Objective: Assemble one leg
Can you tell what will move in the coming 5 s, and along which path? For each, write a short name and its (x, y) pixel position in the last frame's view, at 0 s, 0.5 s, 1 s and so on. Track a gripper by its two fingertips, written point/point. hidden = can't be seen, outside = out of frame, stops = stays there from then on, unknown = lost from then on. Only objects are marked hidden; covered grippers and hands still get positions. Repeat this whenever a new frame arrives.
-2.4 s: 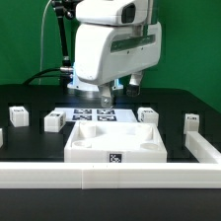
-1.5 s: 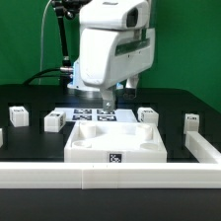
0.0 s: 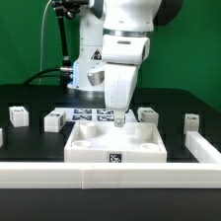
white square tabletop: (116, 143) (116, 143) (115, 142) (111, 141) (109, 140) (124, 142) (143, 147) (152, 150) (154, 151) (155, 152) (155, 152)
gripper: (120, 125)/(123, 114) (112, 130)/(116, 119) (113, 131)/(116, 123) (114, 127)/(114, 126) (114, 127)/(114, 126) (121, 129)/(121, 128) (125, 131)/(125, 130) (140, 136)/(139, 135) (141, 140)/(137, 133) (142, 142)/(136, 131) (144, 137)/(139, 126)

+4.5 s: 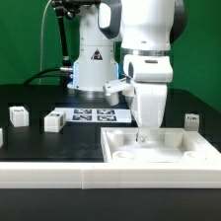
gripper: (142, 142)/(136, 131) (144, 137)/(139, 126) (149, 120)/(147, 112) (152, 119)/(165, 114) (178, 122)/(205, 118) (177, 121)/(209, 119) (179, 121)/(210, 121) (175, 122)/(207, 122) (172, 117)/(203, 118) (173, 118)/(204, 119) (173, 126)/(203, 128)

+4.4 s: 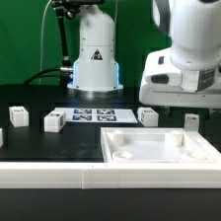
white table leg: (191, 123) (191, 123) (190, 123) (190, 123) (187, 111) (184, 99) (176, 94) (168, 89) (171, 94) (180, 103) (188, 107)
gripper: (173, 116)/(205, 118) (171, 125)/(202, 127) (177, 126)/(203, 128) (183, 126)/(197, 128) (178, 107)/(192, 108) (181, 106)/(195, 106) (157, 85)/(173, 84) (160, 79)/(176, 77) (167, 69)/(183, 68) (171, 83)/(188, 82) (182, 91)/(200, 90)

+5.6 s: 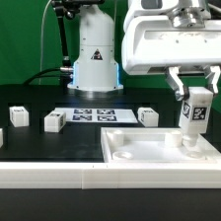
white table leg: (195, 115) (198, 127) (195, 133) (192, 133) (192, 133) (192, 133) (192, 133) (192, 133) (194, 133) stops
gripper: (188, 98)/(206, 97) (190, 109)/(208, 108) (188, 116)/(206, 115) (183, 118)/(211, 116) (177, 118)/(217, 116) (178, 98)/(218, 96) (173, 110)/(213, 107) (173, 117)/(213, 112) (177, 119)/(210, 114) (185, 118)/(203, 115) (186, 116)/(206, 117)

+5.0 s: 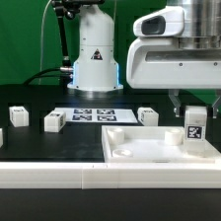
white table leg: (195, 132) (197, 133) (199, 134) (199, 134) (199, 134) (199, 134) (198, 134) (197, 134) (196, 134) stops
gripper: (186, 116)/(206, 117) (193, 115)/(210, 119) (188, 113)/(213, 120) (179, 115)/outside (176, 121)/(219, 122) (177, 123)/(216, 120) (188, 122)/(205, 121) (187, 122)/(207, 123) (192, 121)/(209, 125) (195, 121)/(208, 126) (182, 121)/(219, 128)

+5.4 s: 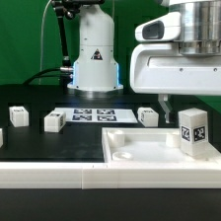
gripper: (177, 122)/outside (179, 125)/outside (186, 125)/(211, 124) (189, 125)/(208, 124) (189, 125)/(209, 127) (188, 124)/(203, 128) (185, 123)/(205, 129) (181, 122)/outside (182, 124)/outside (183, 125)/outside (186, 125)/(218, 124)

